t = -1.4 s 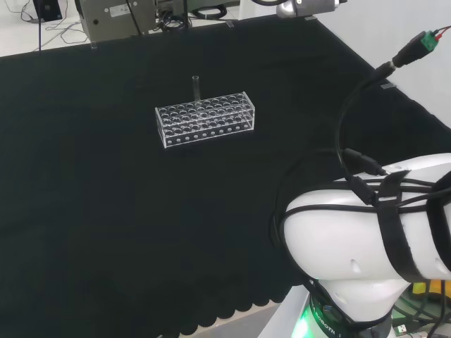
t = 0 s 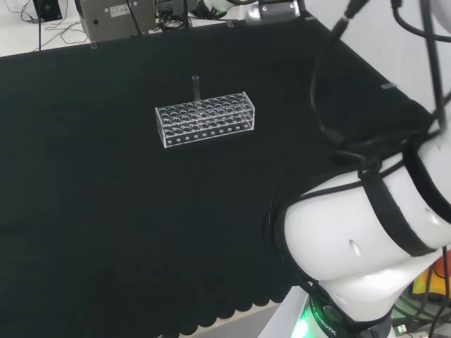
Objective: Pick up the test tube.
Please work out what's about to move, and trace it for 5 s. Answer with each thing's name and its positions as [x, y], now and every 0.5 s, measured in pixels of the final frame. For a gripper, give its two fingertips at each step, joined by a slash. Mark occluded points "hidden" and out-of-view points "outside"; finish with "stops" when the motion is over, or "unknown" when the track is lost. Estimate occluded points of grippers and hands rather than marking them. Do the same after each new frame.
robot gripper: [203, 13]/[227, 13] [195, 20]/[217, 20] [191, 28]/[212, 27] [189, 43]/[208, 41] [187, 63]/[205, 60] [190, 71]/[206, 68] [194, 80]/[206, 77] [193, 83]/[205, 81] [192, 87]/[204, 84] [192, 91]/[202, 88] [191, 93]/[200, 90]

